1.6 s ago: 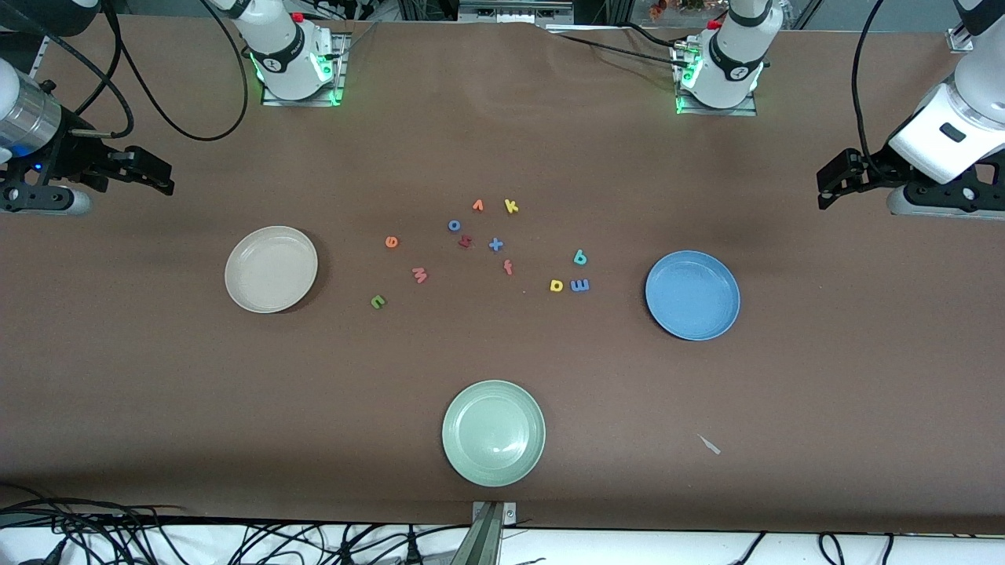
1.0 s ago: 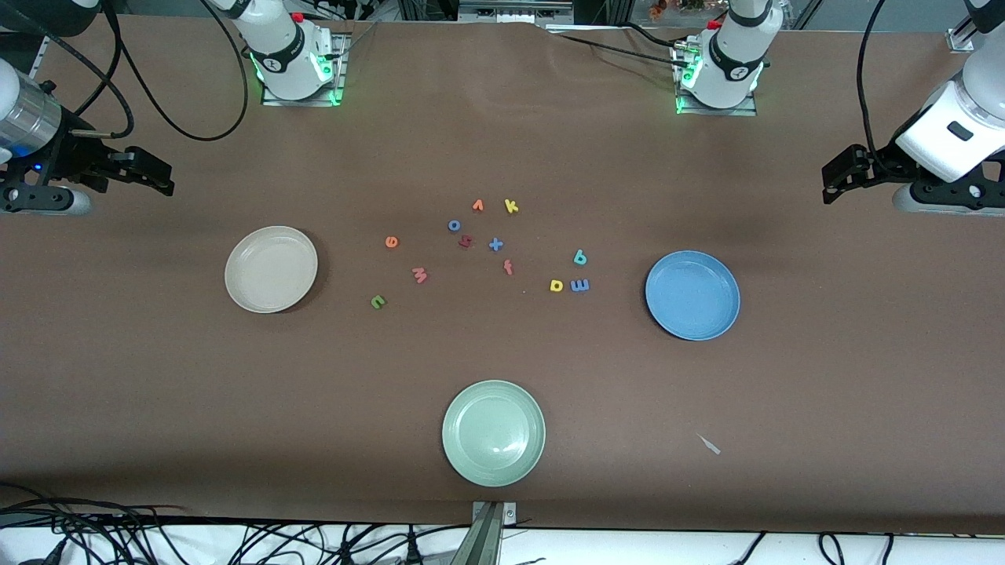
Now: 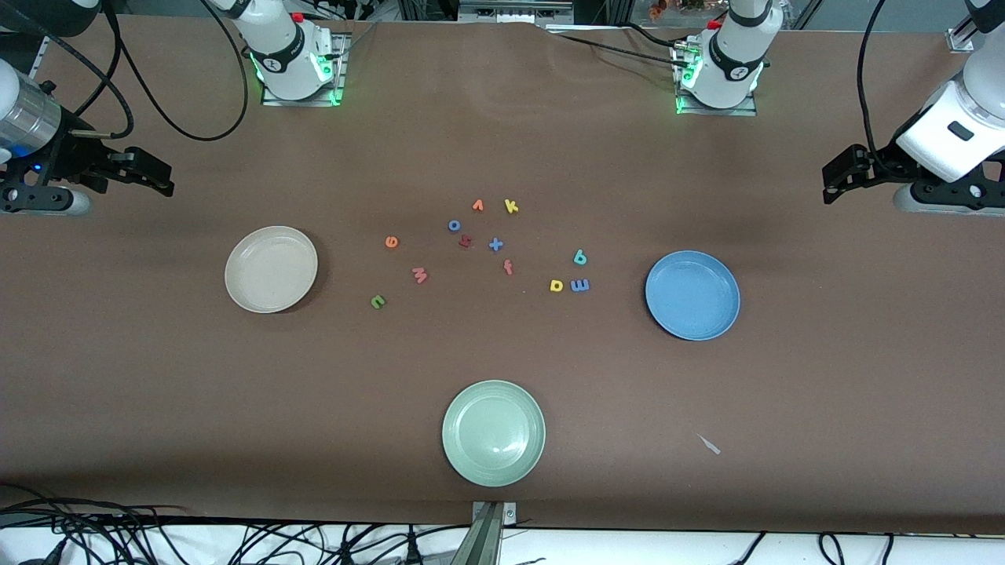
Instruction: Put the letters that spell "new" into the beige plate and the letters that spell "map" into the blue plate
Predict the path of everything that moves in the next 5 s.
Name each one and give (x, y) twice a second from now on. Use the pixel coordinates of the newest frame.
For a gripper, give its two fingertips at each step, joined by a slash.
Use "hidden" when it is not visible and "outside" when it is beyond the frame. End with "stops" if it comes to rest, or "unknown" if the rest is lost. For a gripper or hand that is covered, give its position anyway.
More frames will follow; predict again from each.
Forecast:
robot's left gripper: (828, 196)/(896, 199) (828, 197)/(896, 199) (819, 204)/(885, 207) (821, 204)/(887, 207) (804, 216)/(868, 220) (675, 252)/(723, 266) (609, 248)/(647, 273) (589, 260)/(610, 297) (572, 259)/(583, 297) (578, 264)/(585, 298) (582, 272)/(587, 295)
robot's right gripper: (109, 188)/(169, 191) (123, 197)/(183, 198) (235, 229)/(290, 219) (329, 268)/(375, 255) (381, 288)/(421, 274) (397, 280)/(433, 263) (398, 280)/(431, 262) (404, 281)/(431, 266) (416, 278)/(426, 272) (377, 288)/(388, 282) (310, 281)/(322, 277)

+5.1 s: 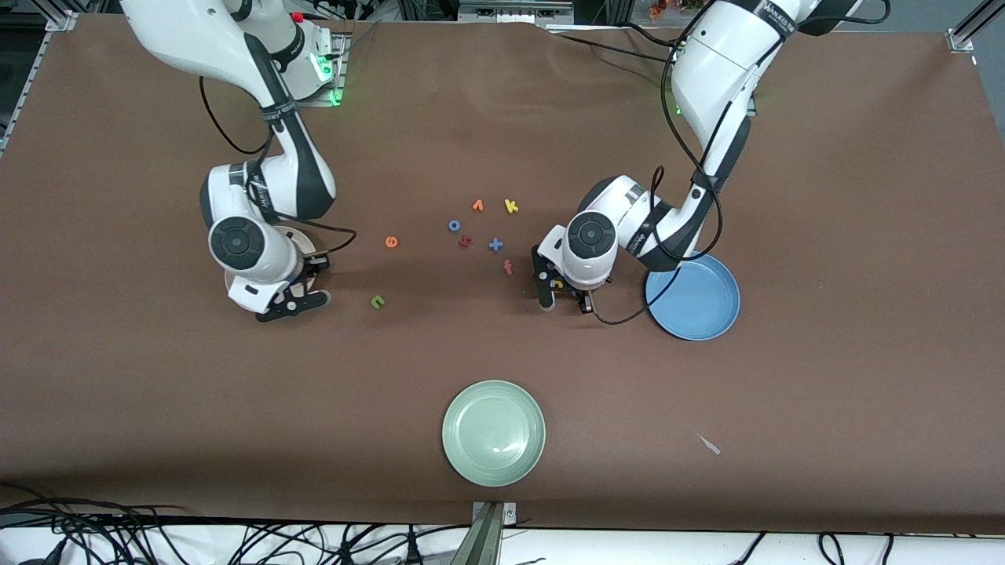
robot's left gripper: (583, 278)/(586, 293) (590, 284)/(593, 295) (652, 303)/(656, 314) (685, 293)/(690, 307) (663, 269)/(680, 308) (608, 247)/(640, 276) (573, 237)/(609, 257) (568, 233)/(603, 251) (571, 246)/(601, 264) (580, 253)/(590, 260) (609, 259)/(620, 266)
robot's right gripper: (298, 277)/(310, 274) (260, 276)/(281, 271) (276, 286)/(319, 276) (331, 299)/(371, 284) (350, 309)/(388, 290) (357, 310)/(390, 287) (360, 309)/(387, 290) (369, 305)/(381, 296) (365, 303)/(375, 296) (300, 283)/(311, 278) (275, 269)/(285, 263)

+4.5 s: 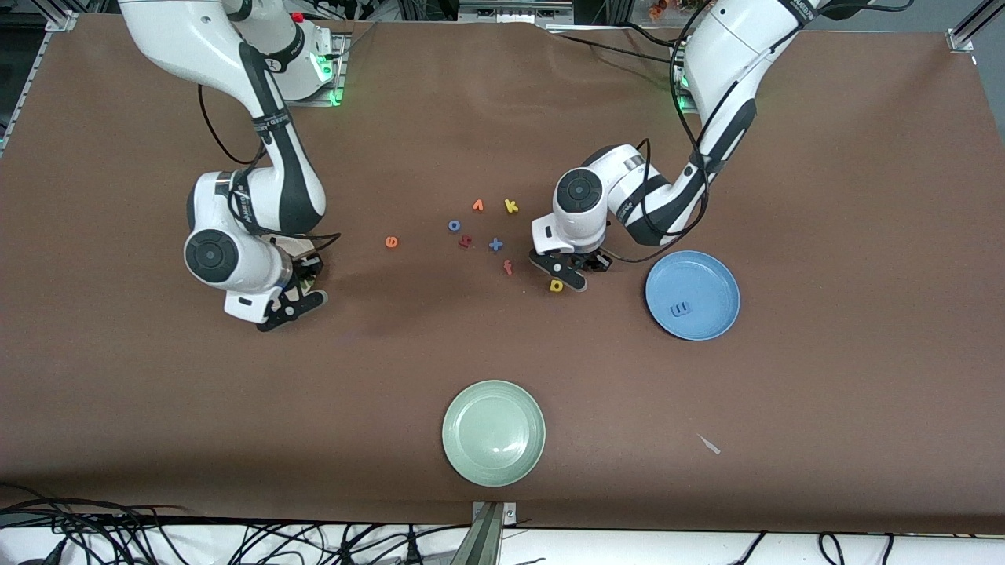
orange letter e: (391, 242) (391, 242) (391, 242) (391, 242) (391, 242) (391, 242) (391, 242) (391, 245) (391, 245) hidden (295, 268)
teal letter p: (579, 257) hidden hidden hidden (664, 287) stops
robot's left gripper: (580, 254)/(591, 260) (614, 260)/(625, 267) (672, 267)/(695, 280) (619, 253)/(656, 276) (556, 264)/(597, 278) (544, 277)/(584, 288) (544, 272)/(580, 282) (554, 276)/(571, 280) (560, 282)/(571, 285) (616, 280)/(629, 284) (701, 276)/(716, 281)
robot's right gripper: (298, 281)/(309, 276) (273, 269)/(285, 263) (275, 262)/(315, 251) (335, 251)/(376, 251) (367, 244)/(405, 248) (371, 245)/(403, 248) (378, 242)/(402, 244) (385, 242)/(400, 243) (382, 241)/(394, 241) (312, 252)/(324, 251) (275, 256)/(294, 255)

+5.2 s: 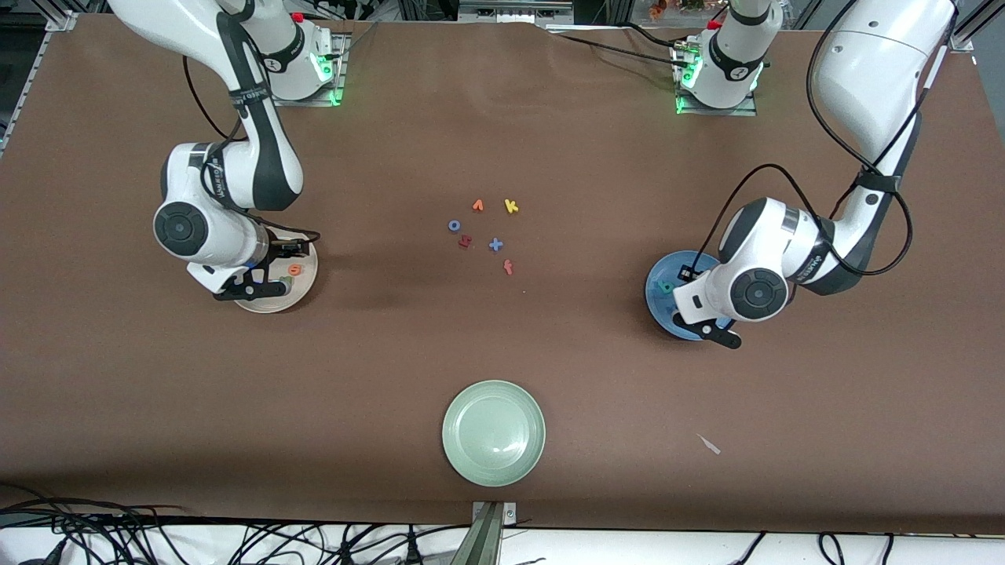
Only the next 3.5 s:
robot's left gripper: (698, 273)/(723, 283) (690, 271)/(735, 290) (738, 287)/(797, 304) (793, 251)/(861, 261) (790, 221)/(854, 228) (791, 207)/(858, 214) stops
robot's right gripper: (268, 255)/(299, 253) (246, 234)/(293, 228) (221, 212)/(273, 206) (163, 214)/(219, 208) (101, 202)/(164, 200) (96, 209)/(159, 206) stops

